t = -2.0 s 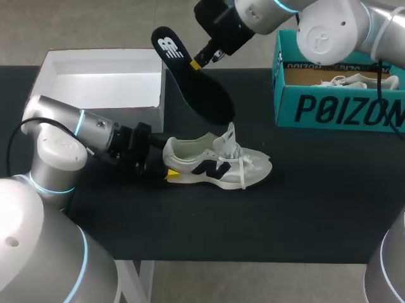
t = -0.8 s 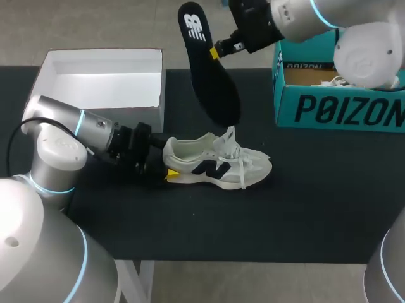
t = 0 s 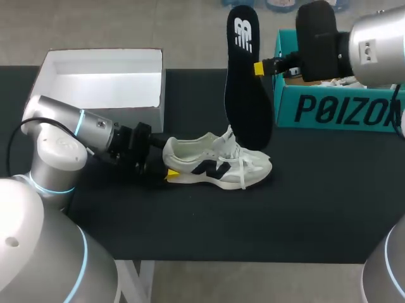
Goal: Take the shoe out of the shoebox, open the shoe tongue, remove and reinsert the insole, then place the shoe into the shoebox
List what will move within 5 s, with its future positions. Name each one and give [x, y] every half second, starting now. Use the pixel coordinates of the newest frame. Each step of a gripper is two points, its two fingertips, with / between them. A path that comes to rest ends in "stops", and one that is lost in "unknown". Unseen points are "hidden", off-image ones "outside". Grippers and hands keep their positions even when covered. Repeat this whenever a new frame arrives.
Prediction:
black and blue insole: [247, 81] [259, 81] [259, 98] [271, 106] [263, 106] [252, 102] stops
robot's left gripper: [179, 155]/[178, 174] [179, 155]/[178, 174] [179, 155]/[178, 174] [179, 155]/[178, 174] [179, 155]/[178, 174] [179, 155]/[178, 174] [179, 155]/[178, 174] [174, 154]/[174, 176] [171, 147]/[171, 169] [170, 122]/[172, 146] [190, 114]/[189, 135]
robot's right gripper: [255, 70]/[255, 70] [269, 71]/[269, 71] [269, 86]/[270, 86] [282, 95]/[282, 95] [272, 95]/[273, 95] [259, 89]/[259, 89] stops

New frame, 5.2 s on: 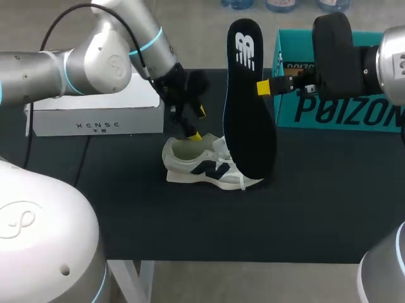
white sneaker: [217, 163] [217, 163] [217, 162] [215, 160] [213, 153] [207, 141] [203, 133] [206, 140] [206, 147] [209, 151] [209, 151]
robot's left gripper: [200, 118]/[198, 138] [215, 132]/[213, 145] [221, 145]/[221, 146] [219, 145]/[219, 146] [222, 141]/[221, 142] [210, 134]/[210, 134] [209, 127]/[208, 127] [214, 134]/[213, 134] [212, 141]/[211, 141] [219, 145]/[214, 144] [235, 128]/[208, 129]

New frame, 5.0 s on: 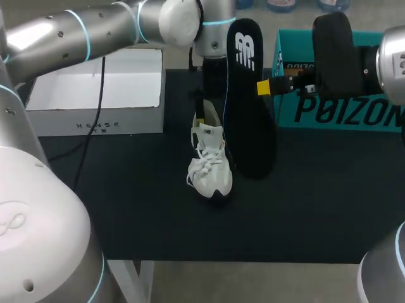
black and blue insole: [249, 102] [257, 82] [264, 63] [266, 54] [265, 54] [262, 53] [250, 52] [243, 52] [240, 53] stops
robot's left gripper: [235, 128]/[208, 129] [233, 98]/[204, 105] [232, 86]/[205, 97] [232, 76]/[209, 90] [228, 50]/[216, 71] [231, 46]/[226, 67] [237, 39]/[236, 60] [238, 38]/[239, 60] [241, 46]/[240, 61] [241, 57]/[241, 59] [240, 59]/[240, 60]
robot's right gripper: [258, 90]/[259, 90] [273, 71]/[274, 71] [283, 39]/[283, 40] [282, 51]/[283, 51] [290, 50]/[290, 50] [278, 40]/[278, 41] [264, 40]/[265, 40] [258, 39]/[258, 39] [251, 38]/[251, 39] [252, 38]/[252, 39] [254, 40]/[261, 47]

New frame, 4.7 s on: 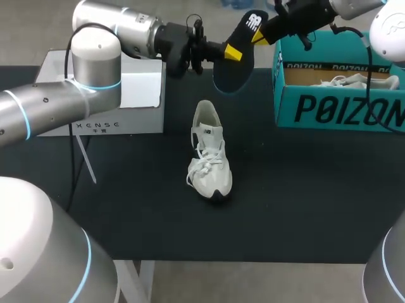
black and blue insole: [238, 52] [237, 54] [239, 54] [240, 49] [242, 42] [243, 32] [239, 24] [237, 18] [237, 14] [236, 14] [239, 20]
robot's left gripper: [240, 59]/[240, 60] [240, 58]/[240, 60] [243, 59]/[243, 60] [243, 55]/[243, 56] [243, 45]/[243, 46] [243, 33]/[243, 34] [242, 30]/[242, 31] [241, 17]/[241, 19] [238, 5]/[238, 6] [236, 3]/[236, 3] [239, 1]/[238, 1]
robot's right gripper: [252, 40]/[252, 40] [256, 37]/[271, 51] [260, 28]/[288, 51] [269, 31]/[297, 55] [277, 20]/[299, 50] [284, 21]/[298, 48] stops

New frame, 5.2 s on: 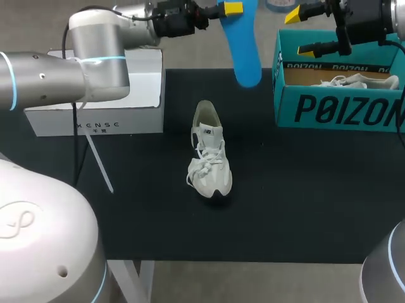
black and blue insole: [241, 24] [245, 33] [249, 41] [252, 45] [253, 46] [254, 47] [254, 48] [252, 49] [248, 50] [241, 47] [238, 43]
robot's left gripper: [242, 8]/[242, 8] [242, 10]/[242, 9] [248, 26]/[248, 25] [256, 28]/[256, 27] [258, 30]/[258, 28] [258, 31]/[258, 30] [258, 33]/[258, 32] [253, 34]/[253, 33] [252, 35]/[252, 33] [243, 33]/[243, 31] [243, 23]/[243, 22]
robot's right gripper: [285, 22]/[296, 49] [285, 22]/[296, 49] [283, 24]/[297, 49] [263, 14]/[289, 31] [249, 10]/[281, 21] [250, 9]/[285, 18] [230, 8]/[269, 13] [230, 7]/[269, 11] [228, 6]/[267, 10] [245, 3]/[280, 16] [257, 8]/[287, 26]

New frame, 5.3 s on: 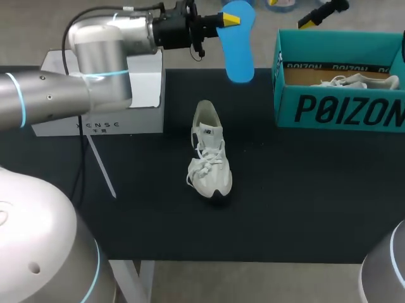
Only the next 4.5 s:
black and blue insole: [237, 40] [239, 39] [241, 40] [241, 41] [242, 35] [243, 21] [241, 13] [239, 7] hidden hidden
robot's left gripper: [239, 24]/[239, 23] [241, 23]/[241, 22] [244, 24]/[244, 22] [245, 23]/[245, 22] [245, 20]/[245, 19] [249, 3]/[250, 3] outside outside outside outside
robot's right gripper: [269, 5]/[294, 26] [282, 3]/[292, 32] [290, 9]/[293, 41] [293, 9]/[291, 41] [294, 10]/[293, 42] [294, 14]/[292, 45] [295, 16]/[293, 48] [296, 17]/[294, 49] stops

